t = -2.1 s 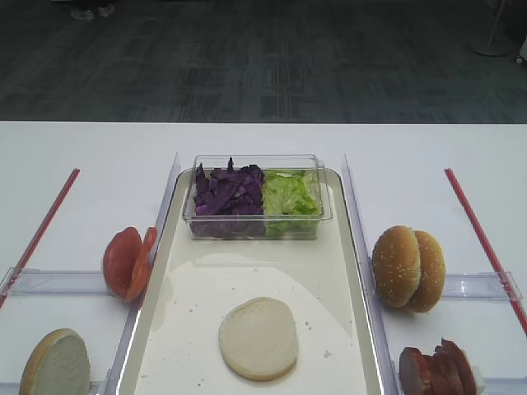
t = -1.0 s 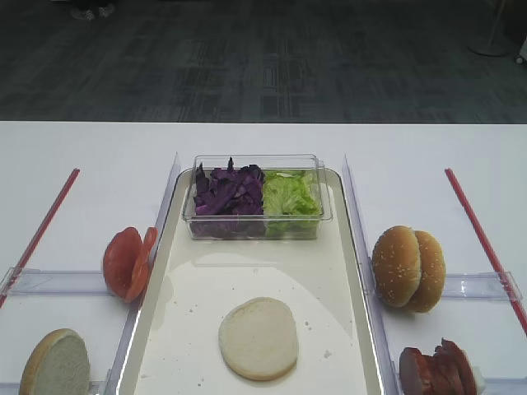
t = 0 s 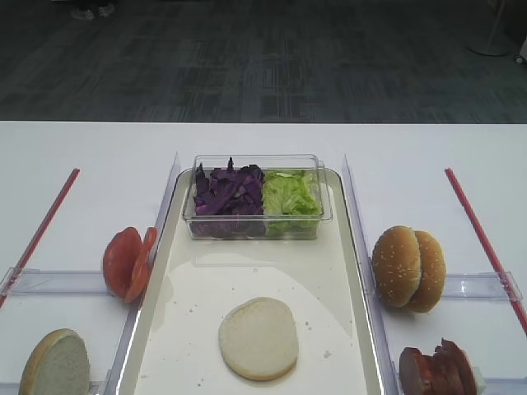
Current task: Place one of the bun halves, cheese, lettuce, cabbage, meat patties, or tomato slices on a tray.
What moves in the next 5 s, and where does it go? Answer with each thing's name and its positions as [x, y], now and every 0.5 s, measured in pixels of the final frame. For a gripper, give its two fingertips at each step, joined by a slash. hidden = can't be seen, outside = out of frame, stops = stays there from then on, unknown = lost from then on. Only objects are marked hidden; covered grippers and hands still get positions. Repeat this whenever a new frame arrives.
black robot gripper: outside outside [478, 149]/[525, 147] [449, 144]/[501, 142] [410, 139]/[461, 137] [388, 141]/[434, 138] [379, 145]/[422, 142] [334, 149]/[375, 146] [277, 166]/[314, 163] [272, 178]/[303, 174] [274, 184]/[303, 180]

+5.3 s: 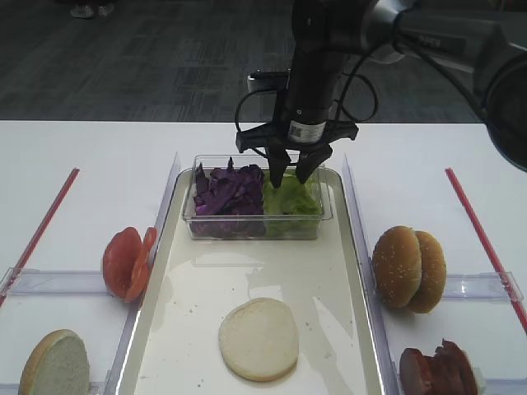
green lettuce leaf: [290, 196] [290, 196] [290, 196] [291, 195] [291, 188] [290, 173] [289, 173] [290, 191] [299, 230] [285, 292] [249, 318]
black robot gripper: [276, 188]/[302, 184] [279, 194]/[302, 190] [283, 198]/[299, 194] [291, 197]/[296, 195] [291, 184]/[295, 183] [284, 165]/[289, 164] [280, 163]/[285, 162] [280, 184]/[285, 183] [291, 229]/[296, 228] [280, 287]/[285, 285] [243, 315]/[248, 313]

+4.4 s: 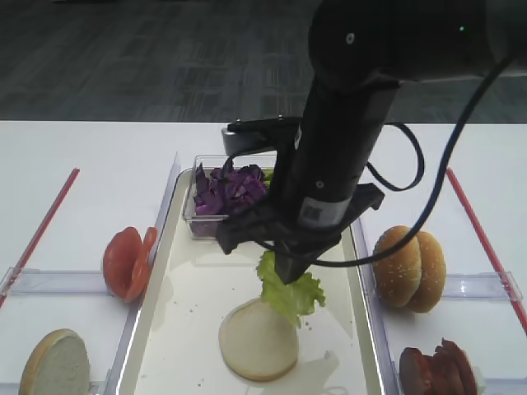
green lettuce leaf: [290, 289] [251, 315] [243, 338] [251, 345] [256, 343] stops
black robot gripper: [285, 284]/[290, 281] [245, 312]/[250, 310] [232, 334]/[238, 332] [244, 340]/[249, 336] [252, 338]/[257, 334] [245, 342]/[272, 325] [236, 351]/[286, 320] [237, 354]/[288, 323] [222, 327]/[277, 296] [222, 305]/[277, 277] [249, 273]/[301, 254]

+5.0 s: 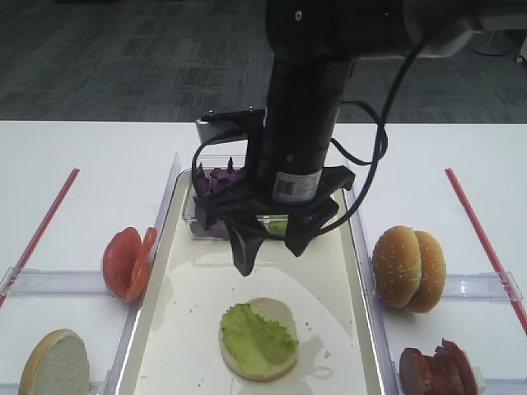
black robot gripper: [245, 276]/[297, 256] [291, 244]/[341, 231] [340, 211]/[388, 207] [407, 190]/[455, 191] [446, 184]/[497, 187] [475, 191]/[513, 194] [499, 196]/[525, 200] outside outside outside outside

